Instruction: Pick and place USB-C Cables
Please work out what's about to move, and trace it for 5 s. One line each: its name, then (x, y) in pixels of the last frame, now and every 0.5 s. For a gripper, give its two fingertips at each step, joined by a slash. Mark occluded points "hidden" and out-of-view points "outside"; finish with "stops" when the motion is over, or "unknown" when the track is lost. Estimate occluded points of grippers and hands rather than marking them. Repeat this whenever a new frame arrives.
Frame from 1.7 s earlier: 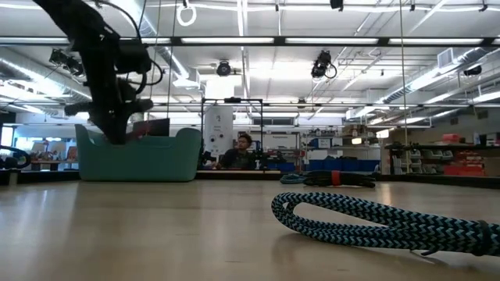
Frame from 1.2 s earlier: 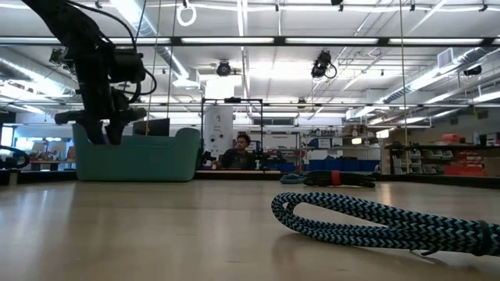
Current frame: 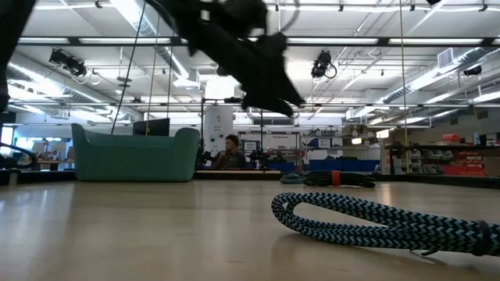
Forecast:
black cable with red strap: (338, 179) (338, 179) (338, 178) (331, 171) (290, 131) (235, 85) (186, 111) (136, 138) hidden hidden hidden
robot's left gripper: (293, 112)/(301, 103) (338, 156)/(349, 156) (328, 181)/(335, 184) (327, 176)/(328, 176) (273, 148)/(273, 147) (216, 91)/(218, 88) (145, 120)/(148, 119) (123, 141)/(125, 141) (119, 160)/(124, 161) (130, 136)/(147, 135) (193, 63)/(197, 50)
robot's right gripper: outside outside outside outside outside (335, 9)/(335, 27) (265, 18)/(268, 37) outside/(251, 16) (249, 6)/(253, 25) outside/(271, 13) outside/(301, 0)

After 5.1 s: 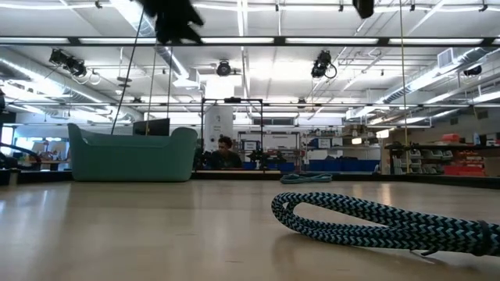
teal and black braided cable: (391, 226) (391, 226) (391, 226) (391, 226) (390, 226) (387, 219) (348, 168) (206, 87) (155, 90) hidden hidden
robot's left gripper: (201, 43)/(202, 28) outside outside (382, 70)/(402, 28) (344, 186)/(354, 183) (334, 223)/(336, 226) (298, 165)/(302, 162) (180, 81)/(183, 80) (133, 86)/(135, 85) (112, 107)/(114, 107) (135, 129)/(136, 129)
robot's right gripper: outside outside outside outside outside outside outside outside outside/(255, 22) (244, 37)/(251, 50) (246, 43)/(254, 55)

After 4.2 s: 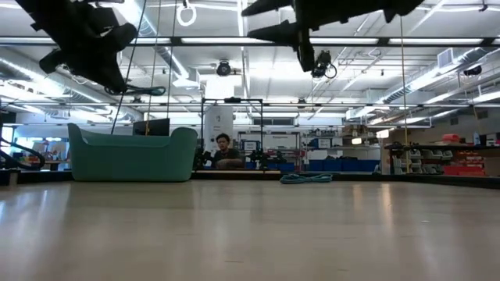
robot's left gripper: (123, 91)/(125, 91) (120, 121)/(121, 121) (138, 142)/(139, 142) (140, 153)/(147, 152) (147, 148)/(158, 141) (195, 74)/(196, 61) (263, 51)/(264, 43) (309, 113)/(311, 111) (305, 153)/(310, 151) (290, 165)/(302, 164) (289, 170)/(299, 171)
robot's right gripper: (243, 15)/(248, 35) (246, 43)/(254, 54) (248, 42)/(256, 53) (247, 37)/(256, 49) (242, 31)/(249, 44) (260, 7)/(267, 21) outside/(332, 6) (355, 22)/(362, 34) (368, 20)/(373, 32) stops

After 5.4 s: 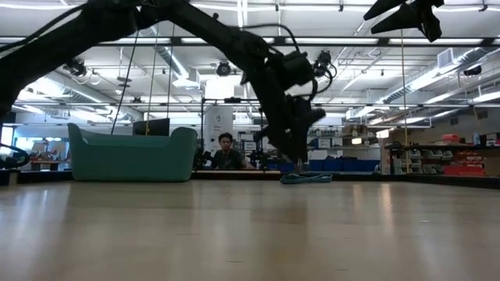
blue coiled cable: (306, 179) (306, 179) (306, 179) (306, 179) (306, 179) (306, 179) (306, 179) (305, 178) (289, 153) (243, 65) (237, 39)
robot's left gripper: (297, 163)/(305, 162) (254, 157)/(259, 157) (291, 150)/(302, 147) (278, 124)/(287, 120) (287, 76)/(294, 69) (246, 80)/(255, 67) (239, 70)/(248, 54) (233, 70)/(242, 52) (216, 83)/(225, 70) (218, 52)/(222, 35) (222, 26)/outside
robot's right gripper: (365, 21)/(370, 33) (361, 16)/(367, 29) (350, 18)/(356, 32) (355, 45)/(363, 56) (355, 93)/(359, 99) (334, 142)/(335, 146) (308, 168)/(304, 167) (313, 185)/(310, 184) (283, 161)/(283, 162) (235, 45)/(235, 48) (229, 27)/(230, 29)

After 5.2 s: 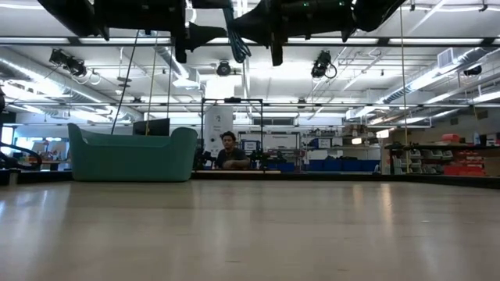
blue coiled cable: (235, 30) (235, 24) (210, 24) (162, 49) hidden hidden hidden hidden hidden hidden hidden
robot's left gripper: (227, 29)/(231, 4) (230, 22)/(232, 10) outside (162, 69)/(163, 69) (150, 129)/(151, 129) (154, 129)/(161, 127) (165, 84)/(174, 80) (175, 74)/(184, 69) (177, 74)/(185, 68) (176, 74)/(185, 68) (173, 77)/(181, 71)
robot's right gripper: (229, 27)/(230, 29) (229, 26)/(230, 30) (237, 16)/(238, 28) (259, 8)/(261, 22) (263, 1)/(264, 17) (302, 4)/(303, 15) (377, 4)/(376, 11) (409, 6)/(408, 11) (384, 20)/(383, 25) (376, 55)/(376, 55) (386, 71)/(386, 71)

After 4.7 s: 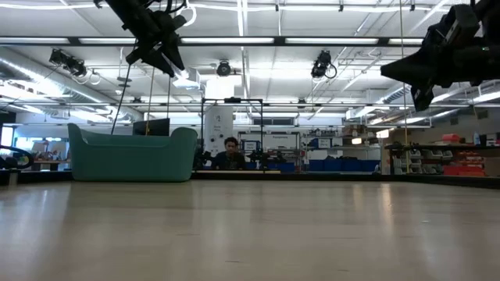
robot's left gripper: (175, 75)/(183, 70) (172, 77)/(181, 72) (157, 64)/(166, 56) (150, 75)/(157, 66) (165, 77)/(166, 63) (153, 63)/(152, 46) (119, 5)/outside (128, 21)/(117, 7) (131, 72)/(121, 64) (132, 49)/(122, 39) (133, 64)/(127, 56)

